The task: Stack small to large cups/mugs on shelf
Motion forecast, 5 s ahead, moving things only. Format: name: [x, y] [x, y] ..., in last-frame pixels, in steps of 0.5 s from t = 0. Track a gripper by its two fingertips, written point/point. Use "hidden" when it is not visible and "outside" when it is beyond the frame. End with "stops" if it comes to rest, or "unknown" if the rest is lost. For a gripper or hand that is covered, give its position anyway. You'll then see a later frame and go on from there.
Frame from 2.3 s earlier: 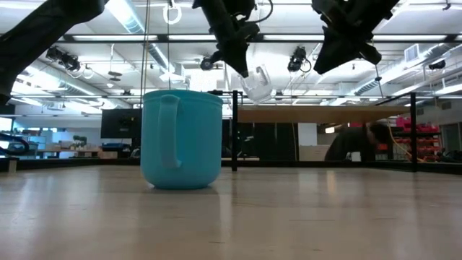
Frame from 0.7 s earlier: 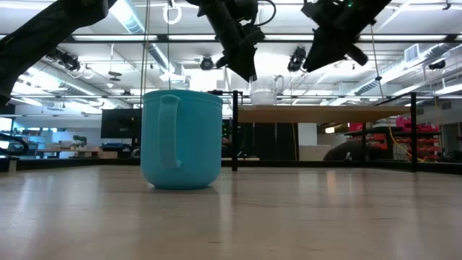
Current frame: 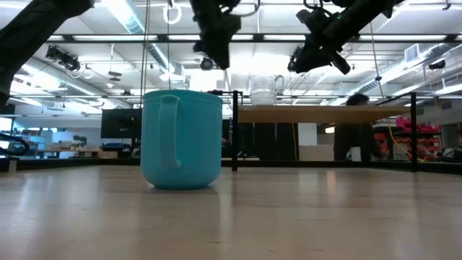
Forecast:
blue plastic mug: [181, 139] [181, 139] [181, 139] [181, 139] [181, 139] [181, 139] [181, 139] [181, 139] [181, 139] [181, 139] [218, 140]
robot's left gripper: [225, 69]/[228, 67] [239, 75]/[242, 74] [247, 80]/[249, 79] [251, 81]/[253, 80] [252, 80]/[254, 79] [241, 79]/[243, 78] [208, 44]/[209, 42] [175, 34]/[177, 32] [161, 73]/[168, 68] [159, 104]/[171, 98] [179, 115]/[190, 109]
robot's right gripper: [295, 69]/[298, 72] [286, 83]/[289, 86] [280, 85]/[283, 88] [278, 82]/[281, 85] [276, 80]/[279, 83] [289, 81]/[292, 84] [335, 39]/[337, 45] [397, 23]/[398, 30] [408, 19]/[407, 27] [405, 23]/[405, 30] [404, 24]/[403, 31]

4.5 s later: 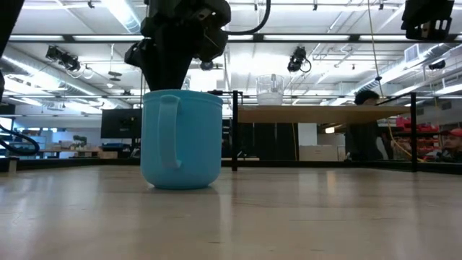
blue plastic mug: [181, 139] [218, 140] [255, 141] [271, 141] [272, 142] [271, 142] [272, 139] [274, 134] [301, 120] [328, 82] [334, 51]
robot's left gripper: [159, 104]/[171, 98] [179, 115]/[190, 109] [249, 103]/[250, 102] [256, 104]/[256, 104] [254, 105]/[255, 105] [254, 106]/[254, 106] [254, 107]/[254, 106] [259, 101]/[260, 101] [244, 73]/[245, 71] [209, 77]/[210, 77] [209, 78]/[210, 78]
robot's right gripper: [405, 23]/[405, 30] [404, 24]/[403, 31] [403, 26]/[403, 34] [381, 42]/[380, 49] [323, 94]/[326, 102] [300, 107]/[305, 115] [292, 122]/[297, 129] [291, 127]/[291, 127] [311, 124]/[312, 124] [353, 84]/[353, 84] [354, 41]/[354, 41]

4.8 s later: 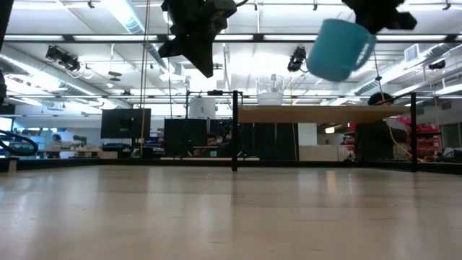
blue plastic mug: [339, 51] [323, 53] [313, 61] [313, 79] [314, 86] [318, 90] stops
robot's right gripper: [354, 49]/[355, 50] [347, 39]/[347, 39] [328, 57]/[328, 57] [329, 72]/[329, 72] [329, 78]/[330, 78] [332, 83]/[333, 83] [331, 83]/[335, 83] [330, 78]/[335, 79] [349, 9]/[352, 13] outside outside

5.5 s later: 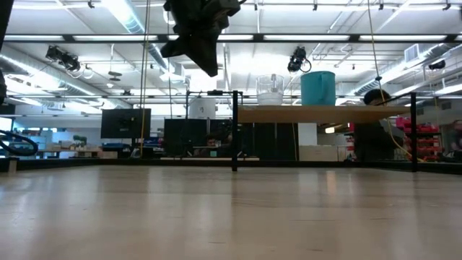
tall pink cup: hidden hidden hidden hidden hidden hidden hidden hidden hidden [378, 58] [370, 52]
robot's right gripper: outside outside outside outside outside outside outside outside outside [411, 32]/[411, 32] [394, 40]/[394, 40]

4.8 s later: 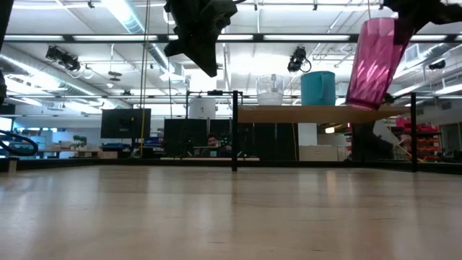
tall pink cup: [375, 62] [363, 37] [355, 49] [361, 53] [364, 58] [366, 64] [368, 70] stops
robot's left gripper: [213, 77]/[214, 77] [213, 77]/[214, 77] [213, 77]/[214, 77] [213, 77]/[214, 77] [213, 78]/[214, 77] [245, 65]/[245, 64] [282, 1]/outside [313, 28]/[314, 26] [317, 27]/[318, 25] [325, 25]/[326, 22] [346, 15]/[347, 14]
robot's right gripper: [399, 44]/[400, 44] [385, 17]/[385, 17] [373, 32]/[373, 32] [380, 32]/[380, 32] [390, 39]/[390, 39] [391, 46]/[392, 46] [391, 52]/[391, 53] [390, 55]/[390, 55] stops

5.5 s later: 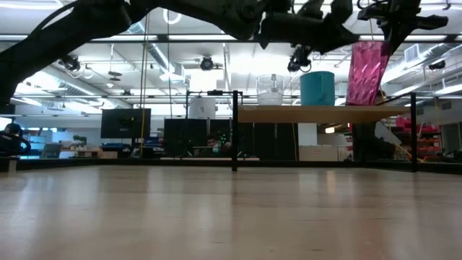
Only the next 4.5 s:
tall pink cup: [367, 73] [364, 73] [363, 72] [362, 72] [354, 74] [352, 75] stops
robot's left gripper: [357, 38]/[358, 37] [352, 49]/[354, 48] [350, 51]/[352, 49] [351, 50]/[353, 49] [352, 53]/[353, 51] [352, 53]/[353, 52] [347, 56]/[348, 54] [331, 63]/[332, 62] [331, 62]/[333, 61] [333, 66]/[334, 65]
robot's right gripper: [388, 56]/[388, 56] [384, 55]/[385, 55] [384, 55]/[385, 55] [382, 54]/[387, 55] [379, 43]/[385, 44] [381, 39]/[386, 41] [383, 31]/[387, 32] [368, 39]/[369, 40] [354, 53]/[355, 53] [362, 49]/[363, 49]

